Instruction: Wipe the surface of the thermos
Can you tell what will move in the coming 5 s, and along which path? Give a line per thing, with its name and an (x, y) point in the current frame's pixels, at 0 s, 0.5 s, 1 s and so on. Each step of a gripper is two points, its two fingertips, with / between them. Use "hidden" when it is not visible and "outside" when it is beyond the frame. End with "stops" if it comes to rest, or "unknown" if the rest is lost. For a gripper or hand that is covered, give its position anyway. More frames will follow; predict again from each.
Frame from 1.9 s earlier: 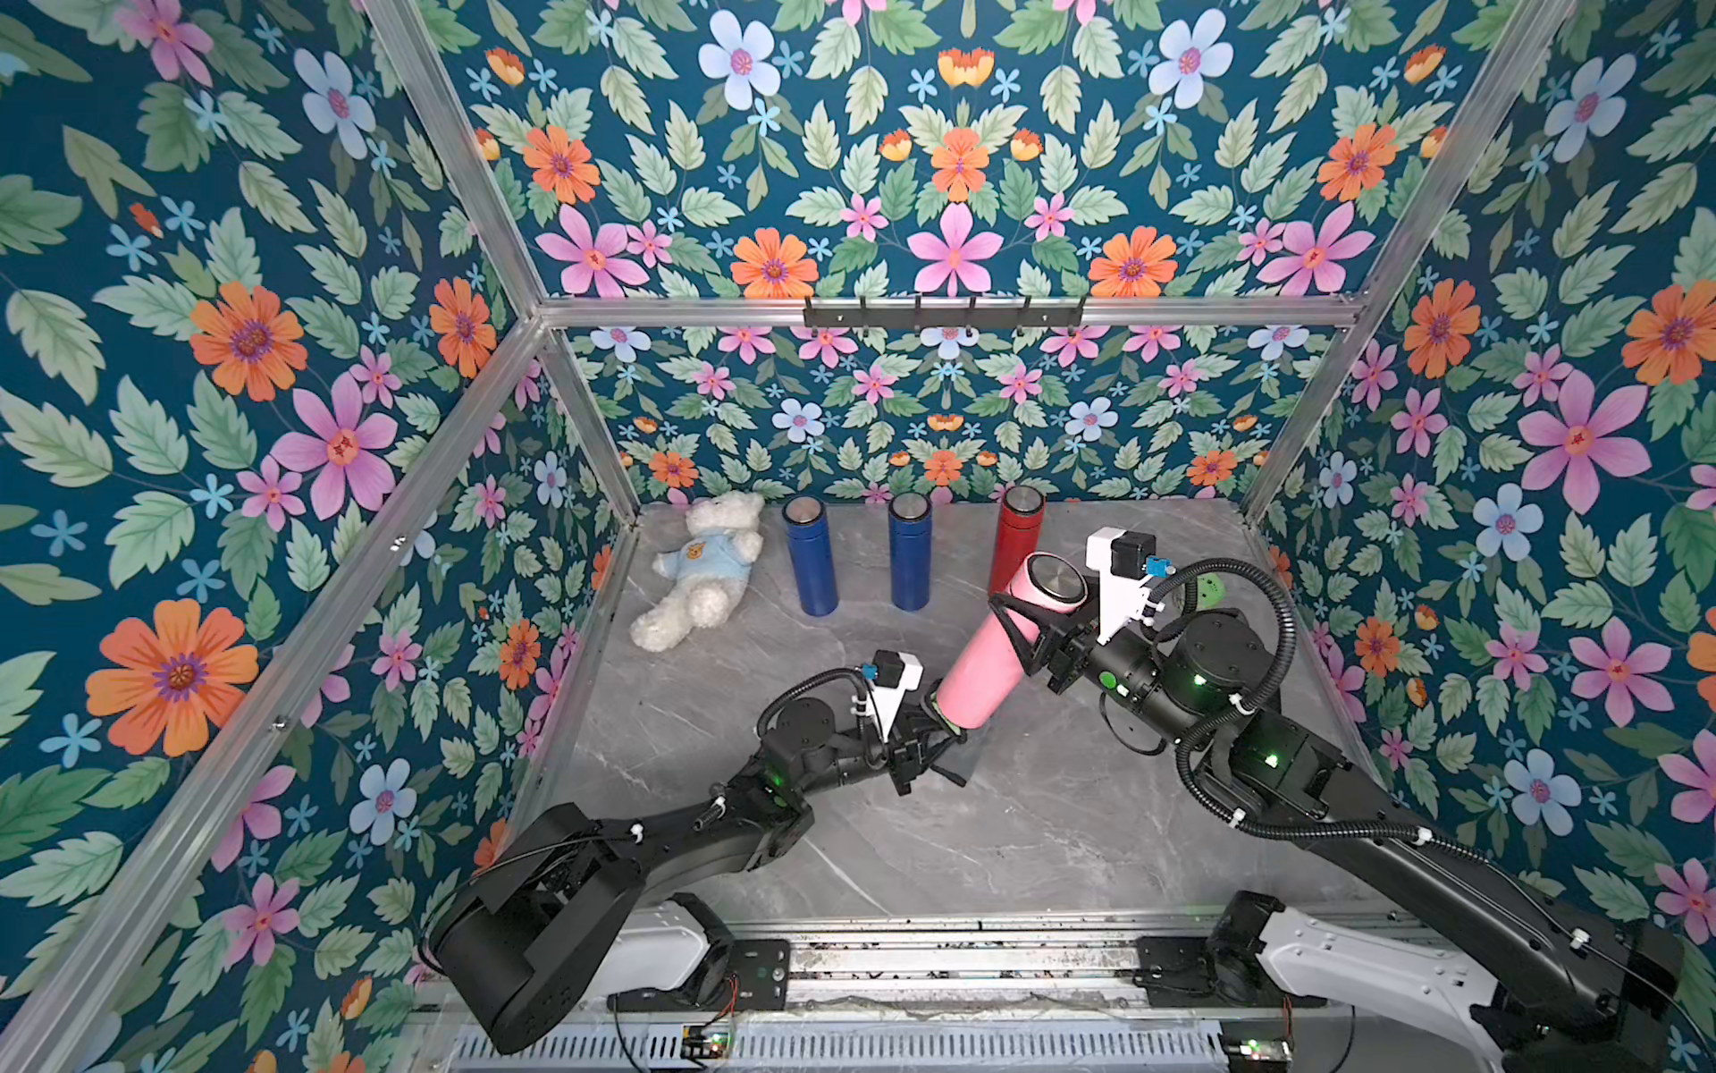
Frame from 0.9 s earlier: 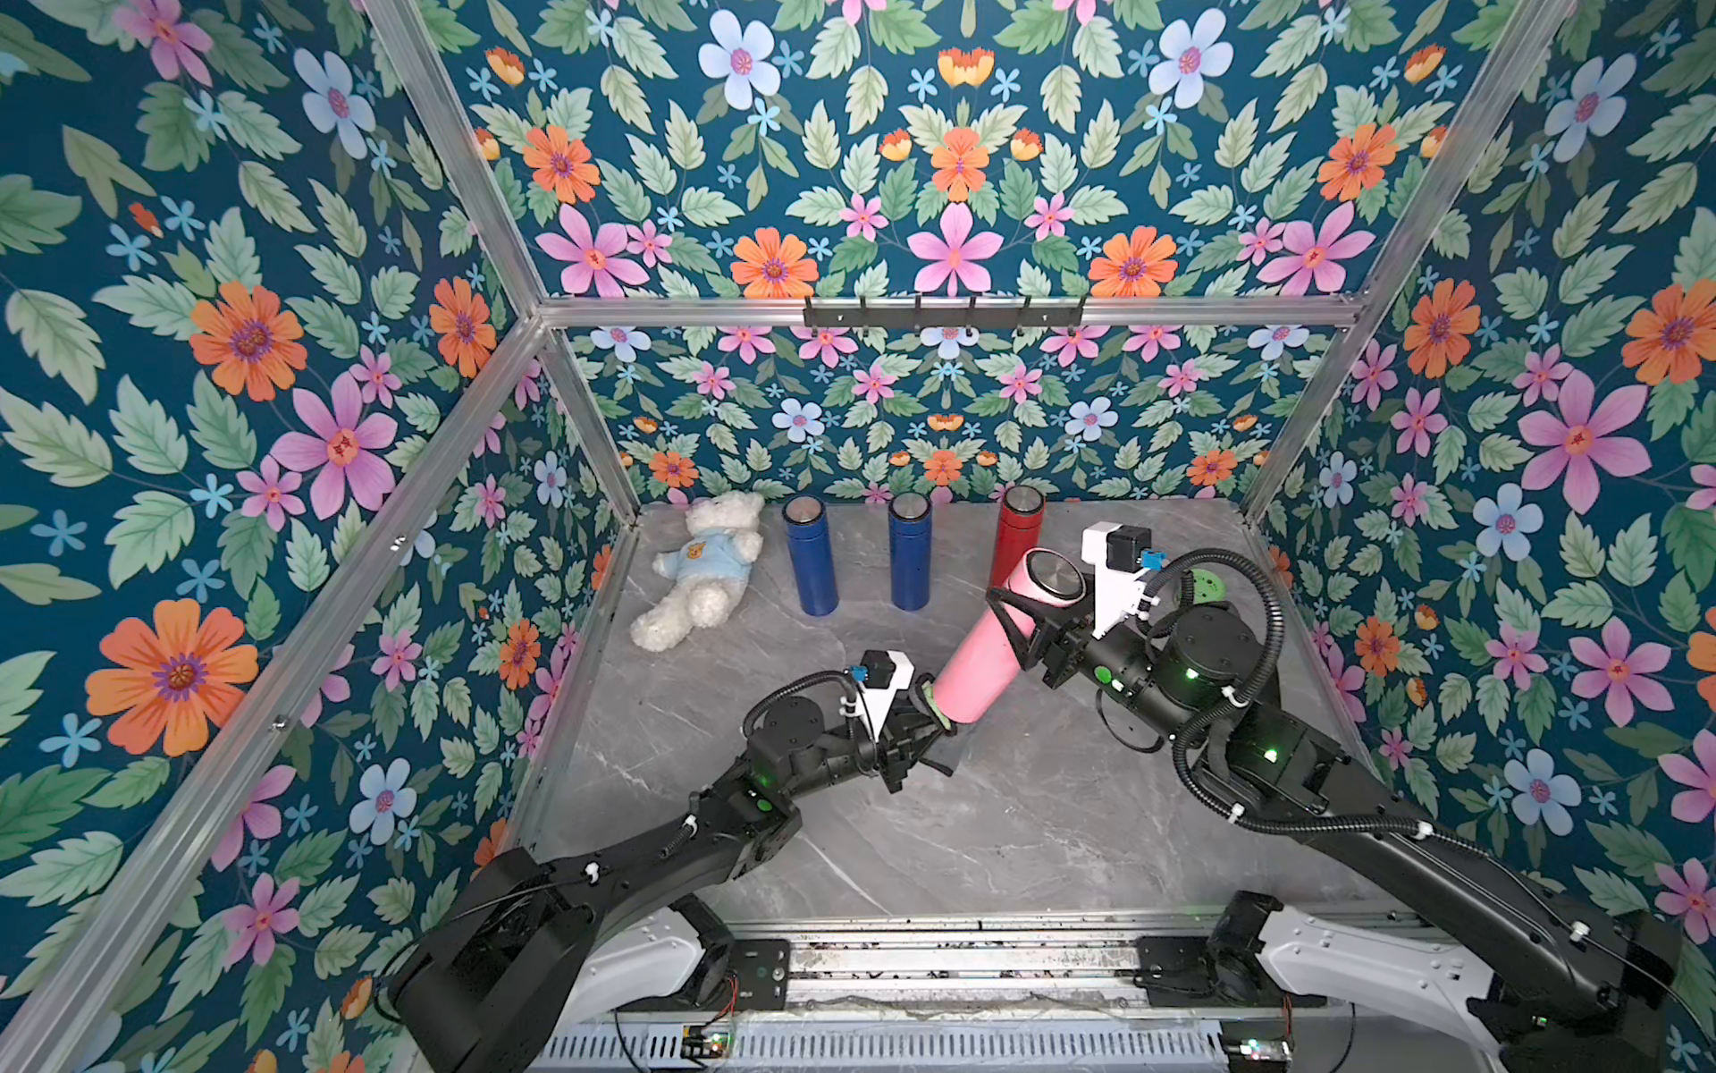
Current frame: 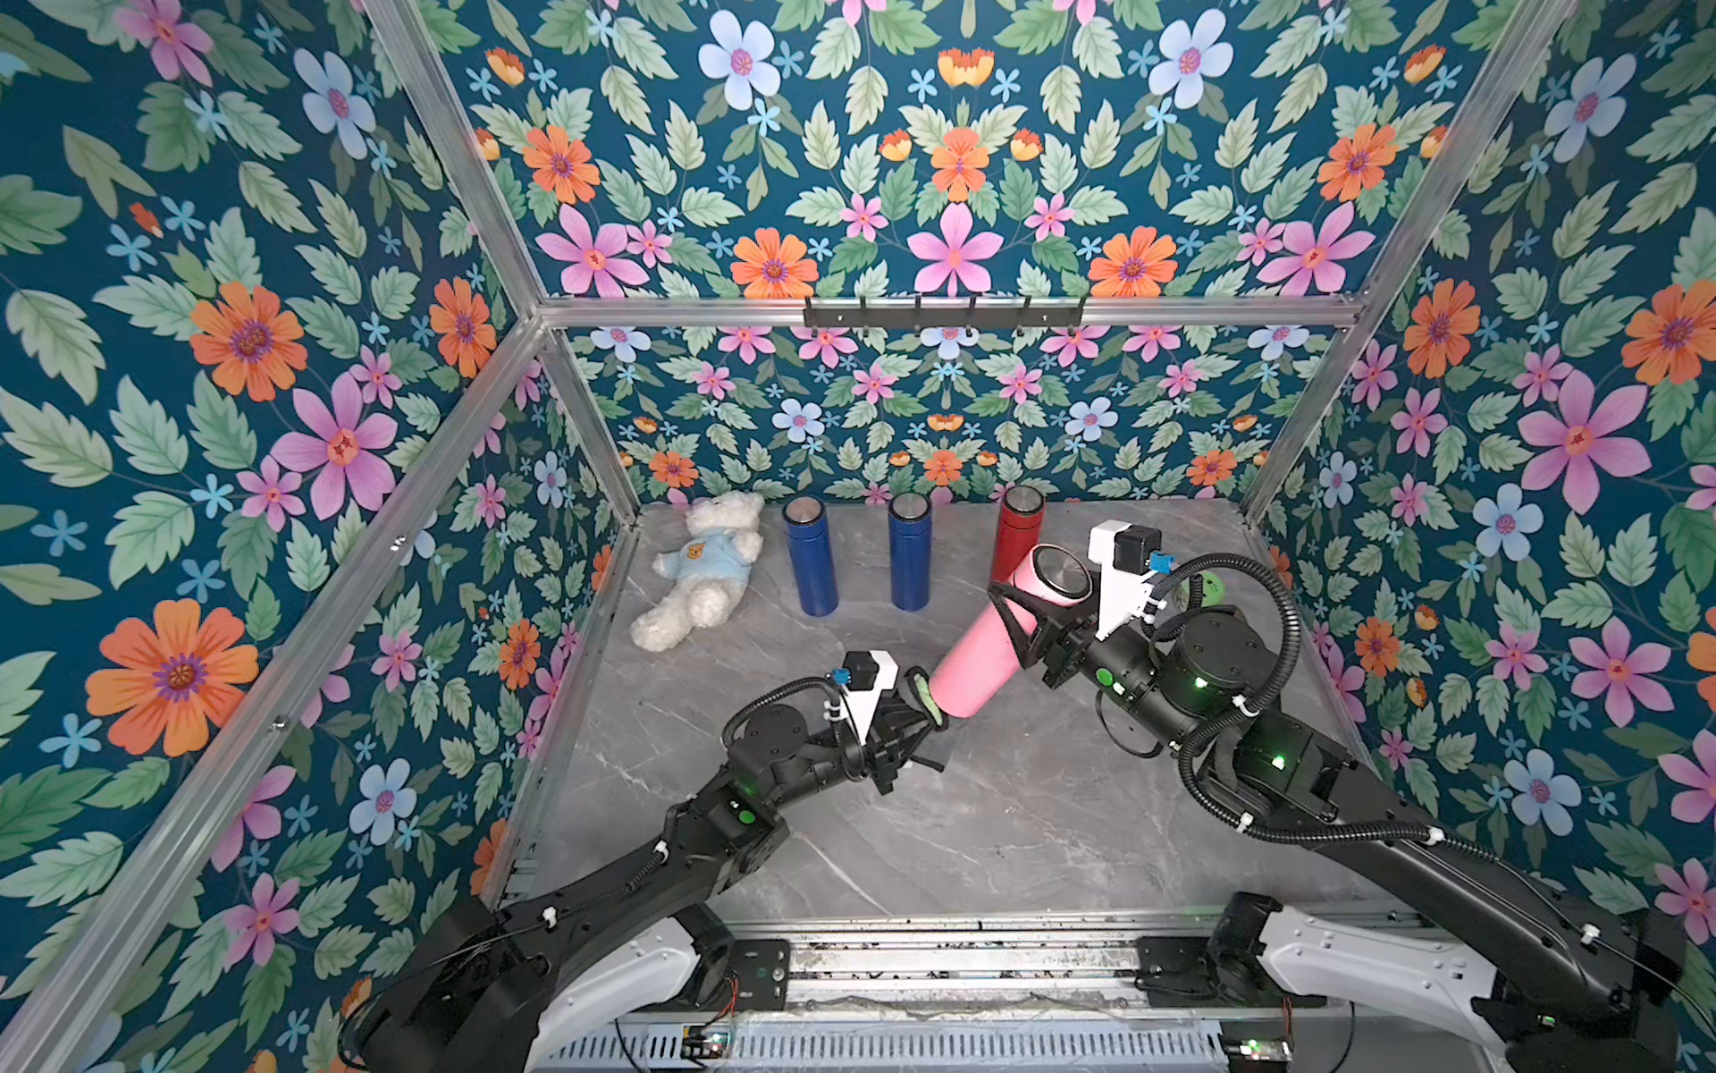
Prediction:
pink thermos: (1008, 633) (979, 625) (1040, 628) (1096, 609) (1095, 567) (1087, 535) (1078, 531) (1079, 531) (1082, 539) stops
green and grey cloth: (925, 716) (933, 730) (930, 681) (949, 672) (949, 687) (942, 701) (972, 711) (981, 715) (969, 720) stops
robot's left gripper: (941, 703)/(945, 707) (953, 708)/(956, 712) (942, 680)/(946, 684) (915, 666)/(969, 692) (875, 648)/(941, 673) (882, 610)/(952, 645) (902, 545)/(974, 589) (868, 579)/(937, 616) (855, 596)/(923, 633) (849, 612)/(917, 649) (850, 613)/(918, 651)
robot's right gripper: (988, 591)/(1030, 571) (946, 572)/(989, 554) (1002, 569)/(1054, 552) (1076, 547)/(1129, 535) (1088, 510)/(1136, 504) (1063, 475)/(1105, 470) (1057, 475)/(1096, 470) (1060, 481)/(1098, 476) (1067, 492)/(1105, 486) (1072, 505)/(1112, 499) (1074, 509)/(1114, 503)

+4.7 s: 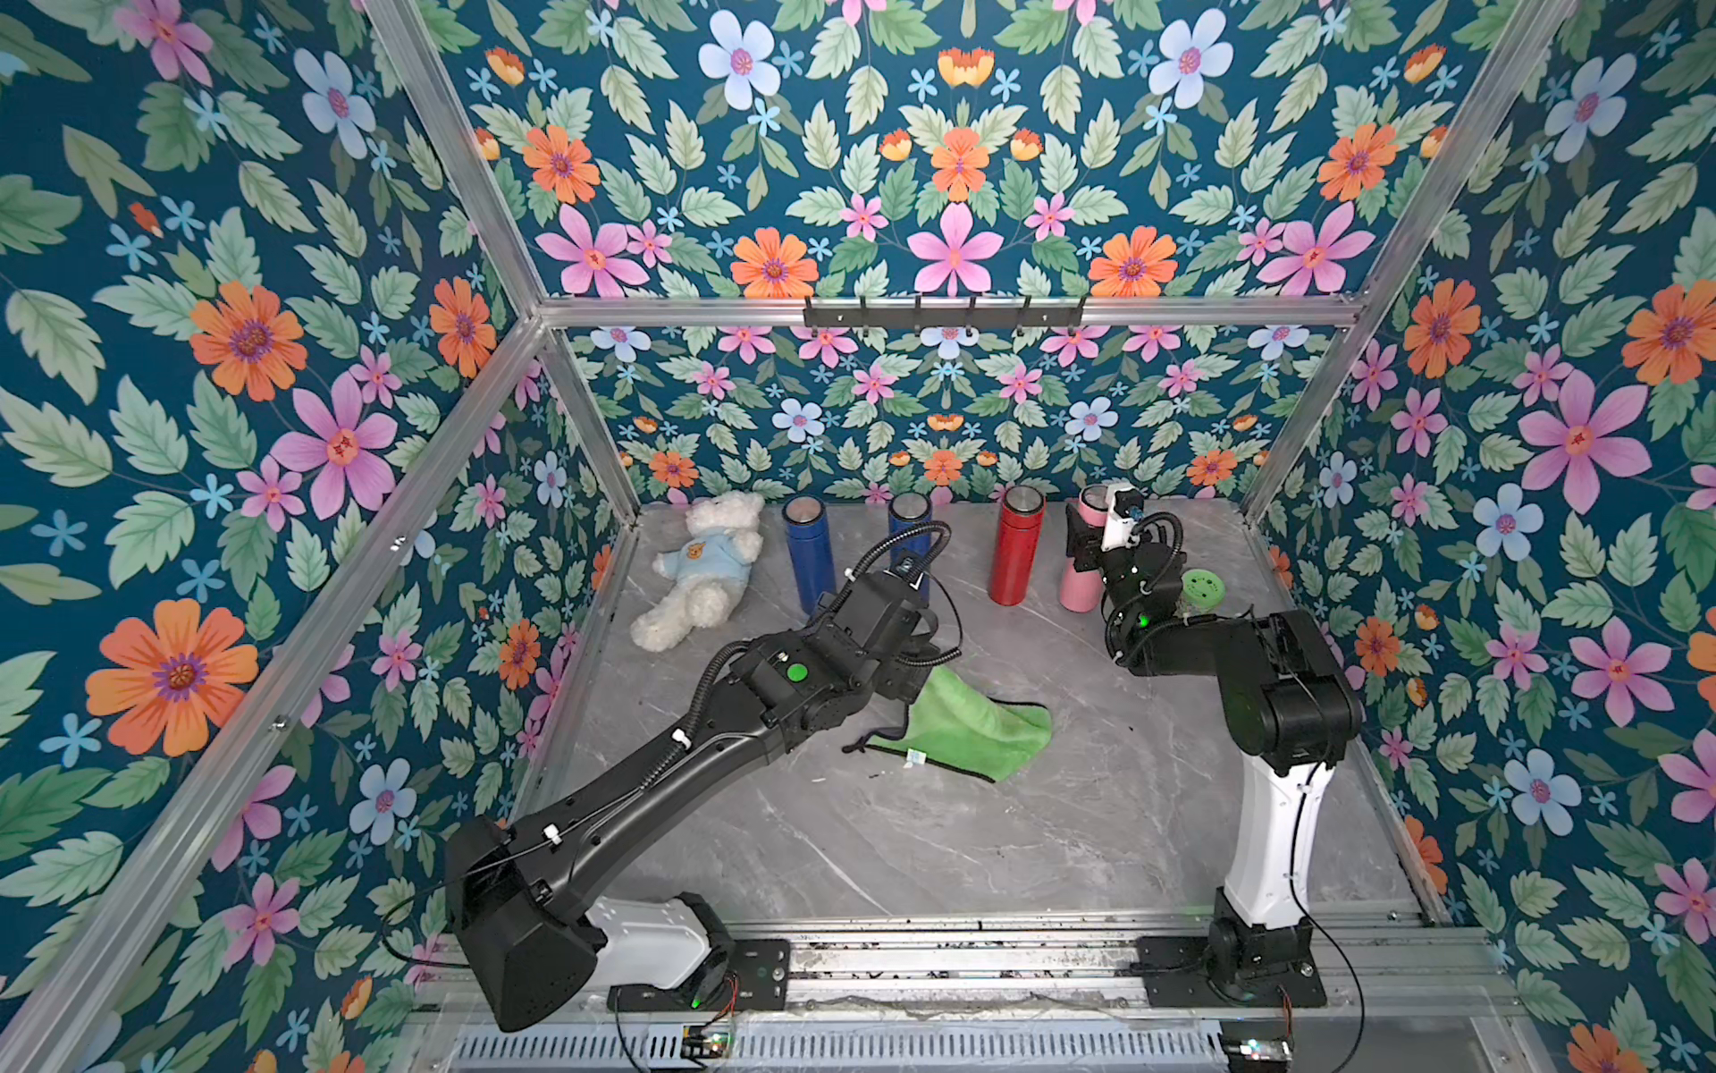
green and grey cloth: (968, 724) (968, 724) (960, 727) (956, 698) (978, 744) (975, 735) (952, 753) (962, 772) stops
robot's left gripper: (849, 612)/(917, 649) (850, 613)/(918, 650) (884, 603)/(951, 646) (896, 536)/(969, 585) (914, 621)/(982, 664) (895, 604)/(966, 644) (908, 579)/(980, 620) (857, 593)/(930, 625) (691, 657)/(758, 644) (661, 694)/(724, 675) (662, 665)/(727, 653)
robot's right gripper: (1073, 507)/(1113, 501) (1075, 511)/(1115, 505) (1064, 532)/(1122, 523) (1073, 524)/(1135, 515) (1084, 514)/(1152, 503) (1061, 579)/(1104, 552) (962, 683)/(974, 658) (977, 673)/(994, 652) (1107, 651)/(1154, 648) (1136, 671)/(1193, 676) (1145, 649)/(1209, 656)

